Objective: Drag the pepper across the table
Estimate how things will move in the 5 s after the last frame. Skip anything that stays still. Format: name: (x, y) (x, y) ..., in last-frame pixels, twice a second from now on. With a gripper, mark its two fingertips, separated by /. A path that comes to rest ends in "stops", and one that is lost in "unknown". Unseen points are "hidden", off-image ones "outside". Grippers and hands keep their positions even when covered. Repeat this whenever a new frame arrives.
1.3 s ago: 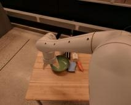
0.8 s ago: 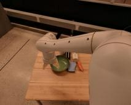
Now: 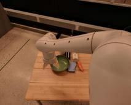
robot's right gripper: (45, 69)/(58, 67) (45, 69)/(58, 67) (45, 66)/(58, 65) (51, 53)/(63, 50) (53, 54)/(65, 52) (66, 56)/(77, 56) (73, 56)/(84, 56) (72, 59)/(83, 58) (75, 62)/(86, 61) (75, 63)/(85, 63) (77, 64)/(87, 65)

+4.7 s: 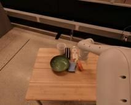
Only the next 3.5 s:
red-orange pepper: (80, 66) (80, 66) (80, 66) (81, 67) (82, 67) (88, 67) (96, 68) (97, 68)
robot's right gripper: (76, 63)/(86, 64) (77, 65)/(87, 65) (77, 65)/(87, 65) (77, 66)/(87, 66) (81, 66)/(84, 66) (87, 67)/(88, 67) (96, 67)/(97, 67) (94, 67)/(100, 67)

